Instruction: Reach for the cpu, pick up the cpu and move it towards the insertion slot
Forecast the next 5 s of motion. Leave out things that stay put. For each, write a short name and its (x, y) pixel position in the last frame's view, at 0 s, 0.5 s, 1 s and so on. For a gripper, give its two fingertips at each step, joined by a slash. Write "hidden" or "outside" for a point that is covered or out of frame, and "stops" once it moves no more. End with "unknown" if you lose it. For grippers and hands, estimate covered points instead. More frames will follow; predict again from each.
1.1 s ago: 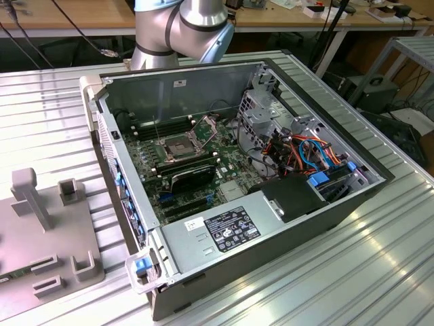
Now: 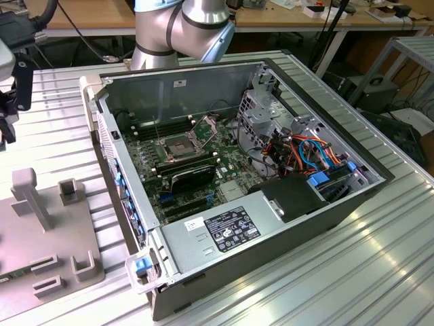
silver square CPU: hidden hidden hidden (7, 134) (12, 133) (21, 131) (29, 130) (40, 128) (50, 127) (59, 126) (68, 125)
gripper: (11, 144)/outside (18, 143)/outside (27, 142)/outside (36, 140)/outside (43, 139)/outside (50, 138)/(4, 146) (59, 136)/(15, 144) (68, 135)/(25, 143) (77, 134)/(35, 141) (84, 133)/(42, 140) (93, 131)/(52, 138)

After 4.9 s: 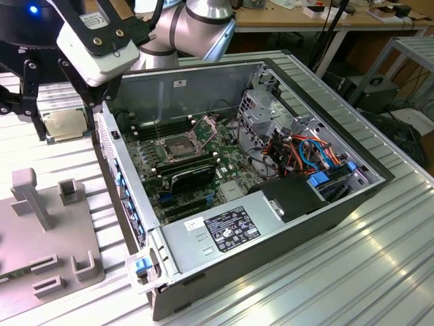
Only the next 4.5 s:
silver square CPU: (66, 125) (75, 124) (85, 122) (94, 121) (107, 120) (121, 118) (135, 116) (150, 114) (167, 112) (184, 109)
gripper: (91, 132)/(50, 139) (99, 130)/(60, 137) (107, 129)/(68, 136) (117, 128)/(79, 134) (128, 126)/(93, 132) (141, 124)/(106, 130) (152, 122)/(119, 128) (166, 120)/(134, 126) (177, 119)/(147, 124) (195, 116)/(167, 121)

